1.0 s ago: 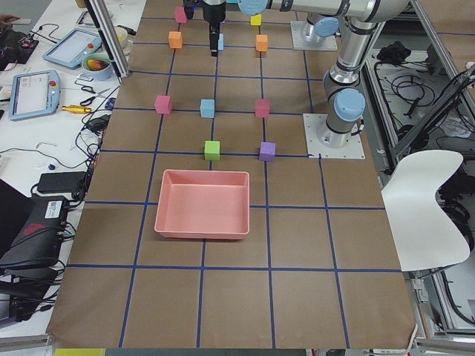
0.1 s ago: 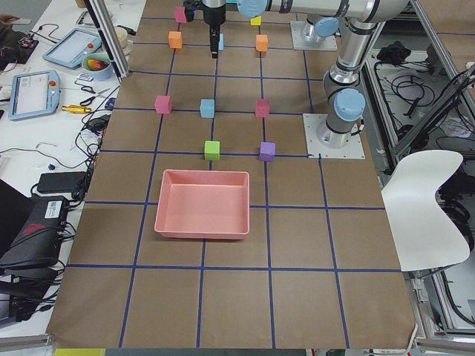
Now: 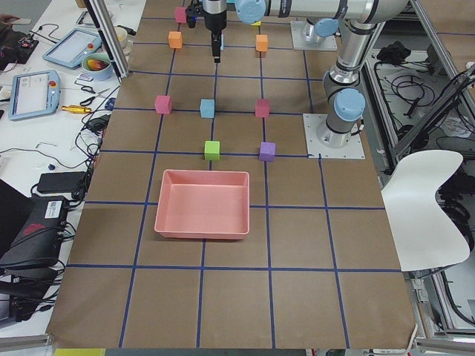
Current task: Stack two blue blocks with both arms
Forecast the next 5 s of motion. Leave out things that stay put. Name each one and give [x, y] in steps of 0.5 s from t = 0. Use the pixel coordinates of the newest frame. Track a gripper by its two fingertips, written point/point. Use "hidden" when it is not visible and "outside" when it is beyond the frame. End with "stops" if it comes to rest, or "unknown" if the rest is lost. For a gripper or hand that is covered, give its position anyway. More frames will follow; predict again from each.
light blue block: [208, 108] [208, 108] [208, 108] [208, 108] [208, 108] [208, 109] [207, 106] [206, 100] [219, 88] [233, 75] [248, 62]
light blue block: [217, 42] hidden hidden hidden [222, 44] hidden hidden [265, 74] stops
left gripper: [217, 63]/[217, 57] [214, 84]/[214, 77] [210, 100]/[210, 93] [207, 110]/[207, 102] [207, 113]/[207, 106] [207, 113]/[207, 106] [207, 109]/[207, 103] [206, 103]/[206, 97] [219, 90]/[219, 84] [234, 77]/[234, 71] [249, 63]/[249, 58]
right gripper: outside outside outside [219, 42]/[219, 36] [227, 48]/[227, 43] [247, 59]/[247, 53] [258, 67]/[258, 62] [263, 74]/[263, 68] outside outside outside

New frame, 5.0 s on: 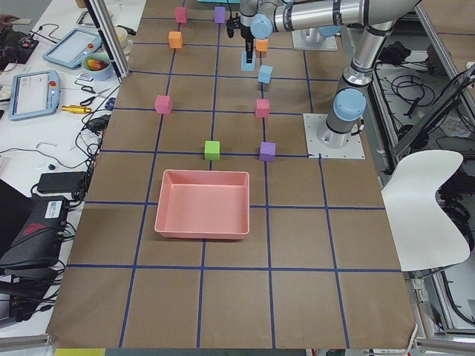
light blue block: [248, 62] [255, 62] [262, 63] [266, 63] stops
left gripper: [249, 63]/[249, 58] [256, 64]/[256, 58] [263, 64]/[263, 59] [259, 65]/[259, 60] [241, 67]/[241, 61] [223, 69]/[223, 62] [216, 68]/[216, 61] [217, 64]/[217, 58] stops

